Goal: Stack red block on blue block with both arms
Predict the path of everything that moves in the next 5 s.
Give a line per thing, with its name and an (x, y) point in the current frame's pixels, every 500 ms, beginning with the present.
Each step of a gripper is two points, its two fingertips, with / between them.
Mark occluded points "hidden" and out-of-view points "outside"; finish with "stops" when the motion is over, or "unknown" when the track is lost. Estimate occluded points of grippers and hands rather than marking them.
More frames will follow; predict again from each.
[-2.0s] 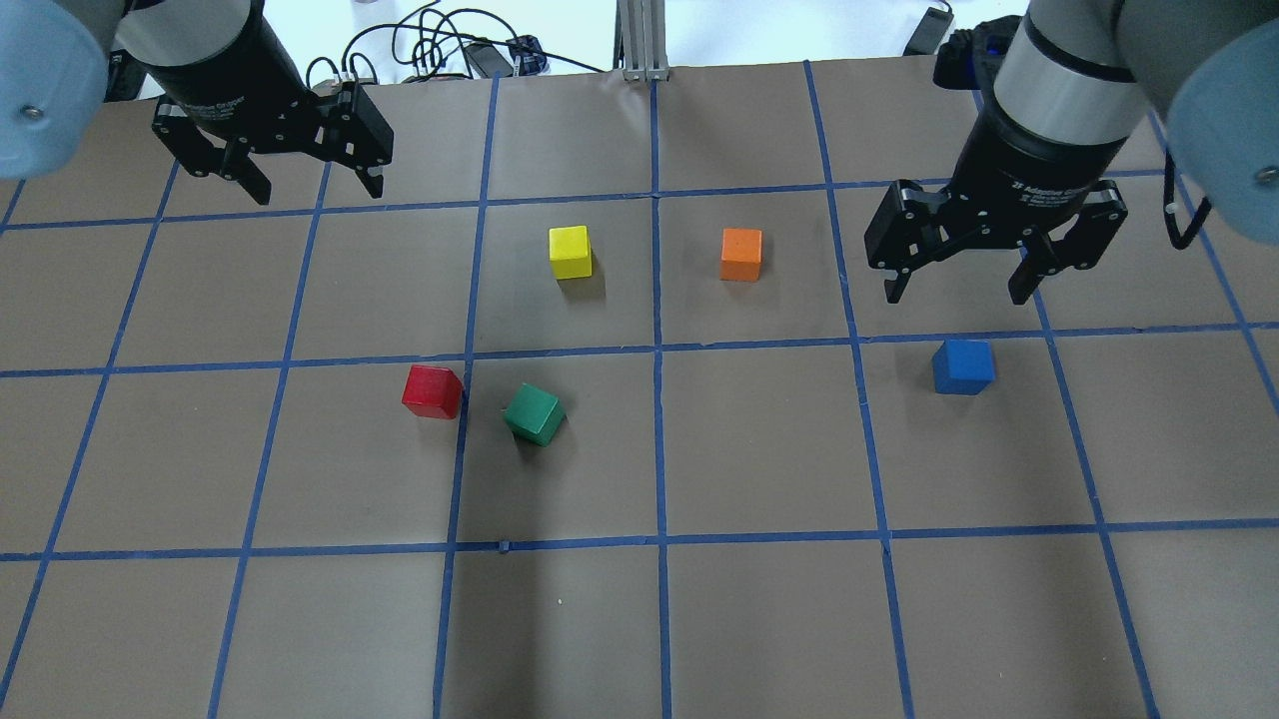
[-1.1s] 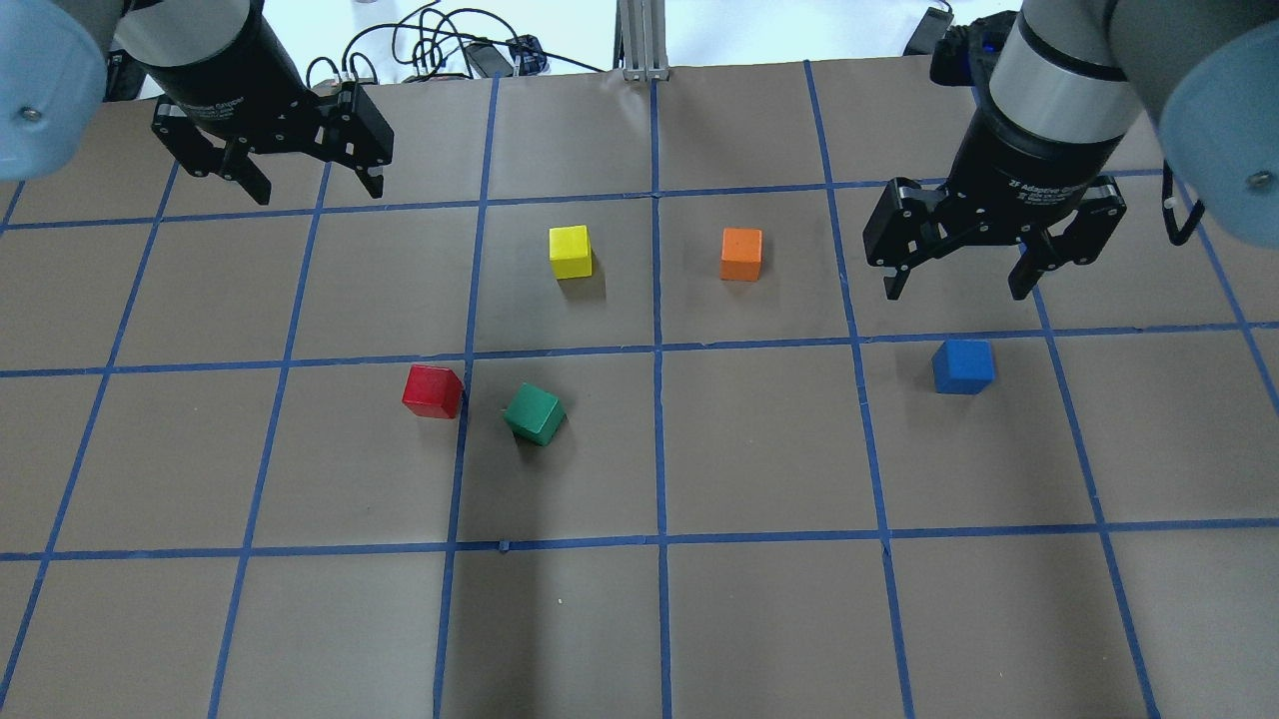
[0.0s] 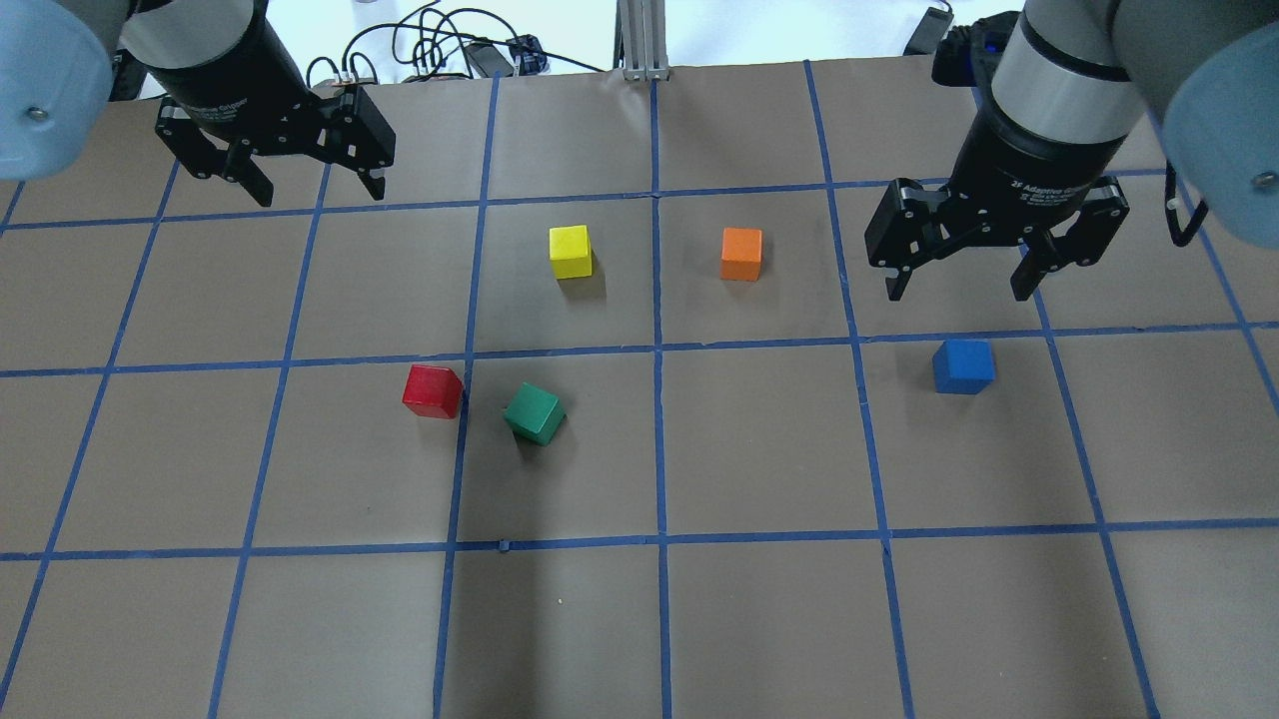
red block: (432, 391) (432, 391) (432, 391) (432, 391) (432, 391) (432, 391) (432, 391) (432, 391) (427, 390) (420, 378) (425, 320)
robot's left gripper: (271, 197)/(375, 190) (271, 196)/(375, 189) (271, 196)/(375, 189) (272, 197)/(376, 190) (266, 203)/(370, 197) (292, 259)/(383, 255) (345, 351)/(423, 348) (376, 393)/(447, 391) (388, 389)/(446, 391) (393, 374)/(435, 376) (399, 289)/(442, 288)

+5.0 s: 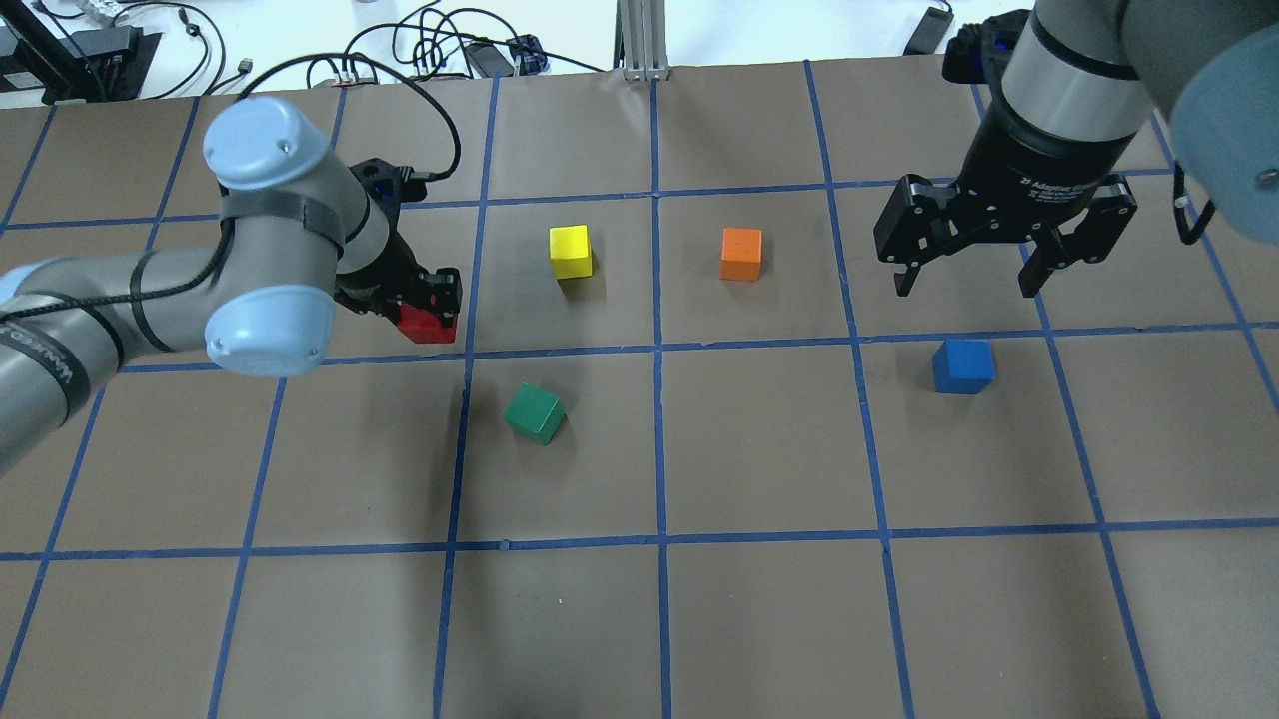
red block: (426, 316) (517, 258) (625, 280) (666, 308) (685, 330) stops
robot's left gripper: (401, 284)/(444, 282) (481, 253)/(526, 250) (596, 278)/(639, 273) (650, 305)/(691, 300) (650, 321)/(706, 316) (591, 269)/(664, 262) (452, 198)/(536, 195) (354, 166)/(454, 161) (307, 174)/(408, 164) (285, 193)/(389, 183) (271, 206)/(378, 199)
robot's right gripper: (920, 281)/(1034, 284) (932, 278)/(1047, 284) (933, 278)/(1048, 284) (932, 278)/(1046, 284) (928, 293)/(1040, 299) (924, 298)/(1035, 304) (867, 267)/(970, 269) (742, 255)/(832, 253) (671, 278)/(751, 282) (658, 302)/(733, 306) (657, 316)/(728, 319)

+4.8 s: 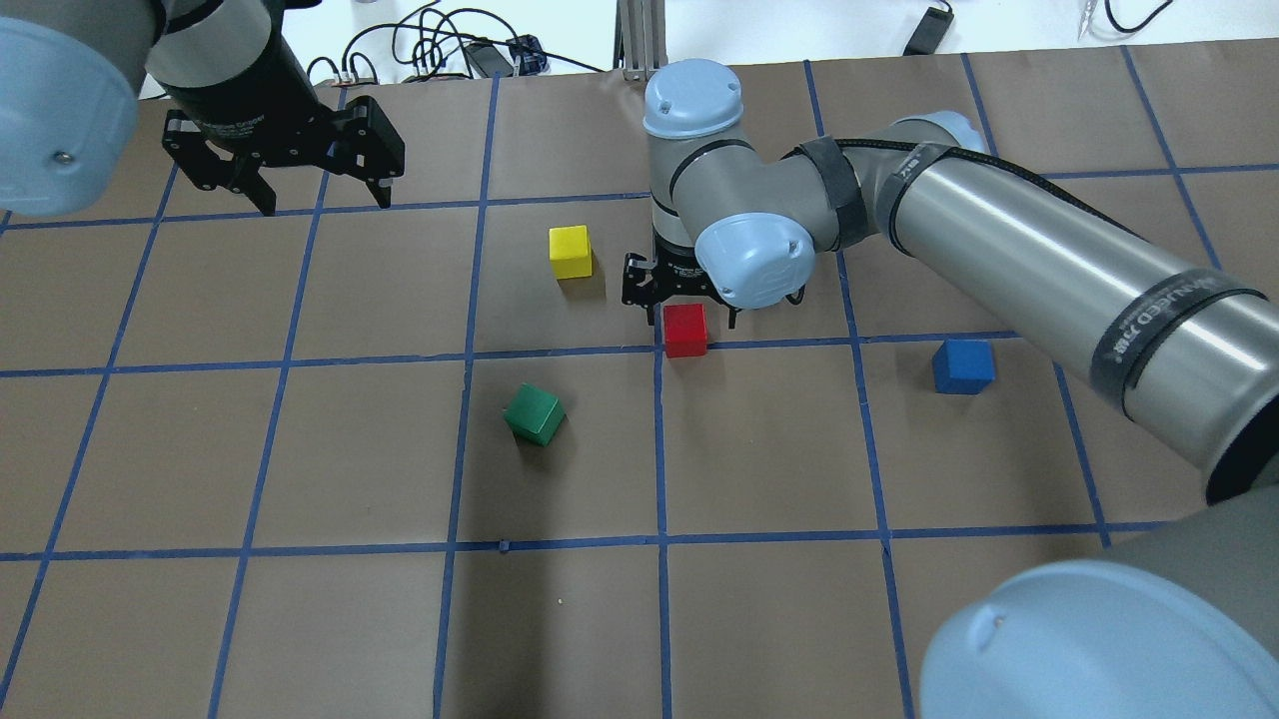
red block: (685, 330) (685, 330) (685, 330) (685, 329) (683, 321) (700, 310) (776, 312) (898, 324) (981, 335) (988, 343) (986, 347)
robot's right gripper: (659, 315)/(732, 318) (655, 316)/(725, 318) (656, 319)/(724, 322) (658, 324)/(721, 327) (660, 318)/(701, 321) (682, 305)/(725, 308) (773, 294)/(820, 296) (887, 308)/(935, 305) (962, 333)/(1009, 327) (968, 341)/(1014, 334) (964, 343)/(1010, 336)

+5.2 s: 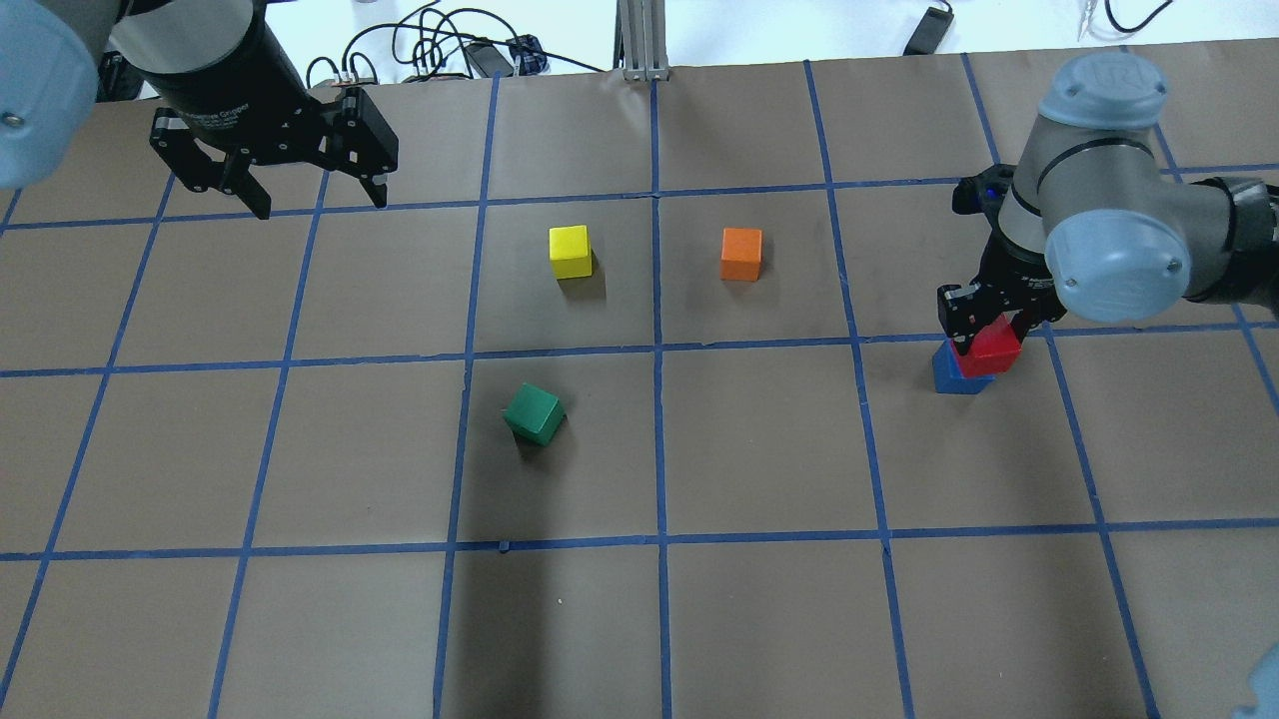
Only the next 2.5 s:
robot's right gripper: (965, 344)/(1011, 337) (964, 346)/(1010, 339) (958, 345)/(1017, 337) (958, 335)/(1038, 323) (999, 299)/(1096, 285) (966, 277)/(1080, 273)

